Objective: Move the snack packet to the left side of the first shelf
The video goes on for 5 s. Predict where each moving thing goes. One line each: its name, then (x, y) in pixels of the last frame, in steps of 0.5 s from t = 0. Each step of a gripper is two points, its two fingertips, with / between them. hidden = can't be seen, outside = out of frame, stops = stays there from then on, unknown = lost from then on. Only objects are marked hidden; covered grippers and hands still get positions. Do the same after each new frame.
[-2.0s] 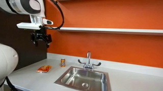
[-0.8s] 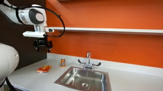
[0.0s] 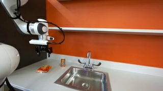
gripper: (49, 57)/(40, 56) (49, 60)/(41, 60) (48, 63)/(40, 63) (47, 66)/(39, 65) (47, 67)/(39, 67) (47, 68)/(39, 67) (48, 69)/(40, 68) (47, 69)/(42, 69) (46, 68)/(44, 68) (46, 68)/(45, 68) (46, 68)/(45, 68)

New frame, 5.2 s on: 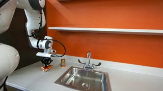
orange snack packet: (47, 69) (46, 65) (44, 62) (43, 58) (42, 50) (43, 42) (45, 34) (50, 28) (52, 24) (56, 24) (59, 23)
gripper: (47, 67)/(46, 67) (47, 64)/(46, 64) (45, 61)/(44, 61) (43, 58)/(42, 58) (42, 50)/(41, 50) (43, 41)/(42, 41) (45, 33)/(45, 33) (50, 27)/(49, 27) (52, 23)/(52, 23) (55, 21)/(54, 21) (58, 21)/(58, 21)

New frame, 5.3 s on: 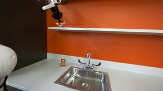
orange snack packet: (61, 23) (65, 24) (67, 26) stops
gripper: (61, 22)/(60, 23) (65, 24)/(64, 24) (66, 25)/(65, 25) (68, 23)/(64, 25) (68, 22)/(62, 24) (66, 20)/(60, 22) (60, 19)/(53, 21) (53, 24)/(46, 25) (52, 31)/(45, 33) (56, 37)/(49, 38) (63, 42)/(55, 42)

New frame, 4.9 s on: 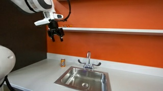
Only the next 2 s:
gripper: (62, 41)/(54, 42) (65, 45)/(57, 45) (65, 49)/(57, 48) stops

